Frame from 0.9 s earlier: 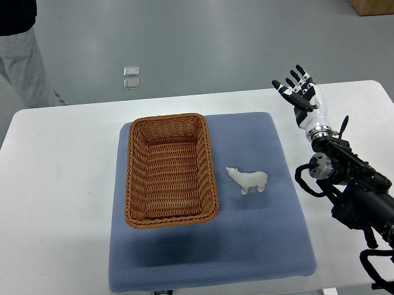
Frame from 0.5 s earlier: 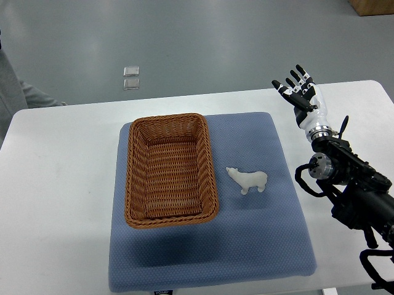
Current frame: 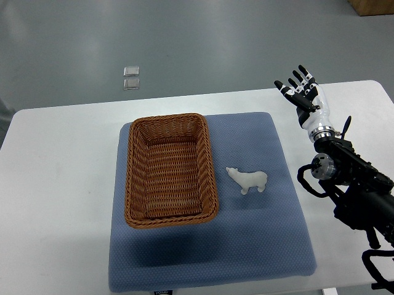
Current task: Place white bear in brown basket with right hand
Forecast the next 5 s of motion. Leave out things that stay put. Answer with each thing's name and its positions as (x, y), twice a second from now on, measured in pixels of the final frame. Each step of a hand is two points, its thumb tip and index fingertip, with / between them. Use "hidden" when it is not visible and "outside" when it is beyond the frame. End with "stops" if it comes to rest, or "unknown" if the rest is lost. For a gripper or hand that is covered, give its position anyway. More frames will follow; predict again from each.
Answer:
white toy bear: (247, 180) (247, 180) (247, 180) (247, 180) (247, 180) (247, 180) (247, 180) (247, 180) (247, 180) (244, 179) (250, 162)
white and black right robot hand: (276, 82)/(300, 66) (278, 81)/(302, 65) (273, 79)/(292, 51) (268, 77)/(283, 37) (273, 121)/(253, 85) (270, 159)/(228, 126) (261, 186)/(225, 151) (257, 194)/(222, 160) (255, 191)/(230, 168) (251, 184)/(236, 171) (257, 167)/(242, 154)

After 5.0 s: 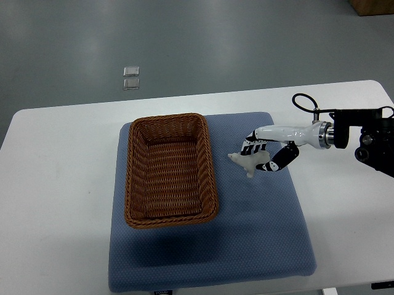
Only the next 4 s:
white toy bear: (250, 162) (220, 121) (162, 141) (160, 160) (160, 168) (161, 169) stops
white and black right robot hand: (257, 167)/(242, 154) (228, 127)/(212, 113) (172, 147)/(153, 135) (169, 165)/(152, 153) (170, 174)/(148, 156) (173, 177)/(144, 150) (171, 150)/(147, 111) (190, 88)/(192, 46) (228, 60)/(247, 29)

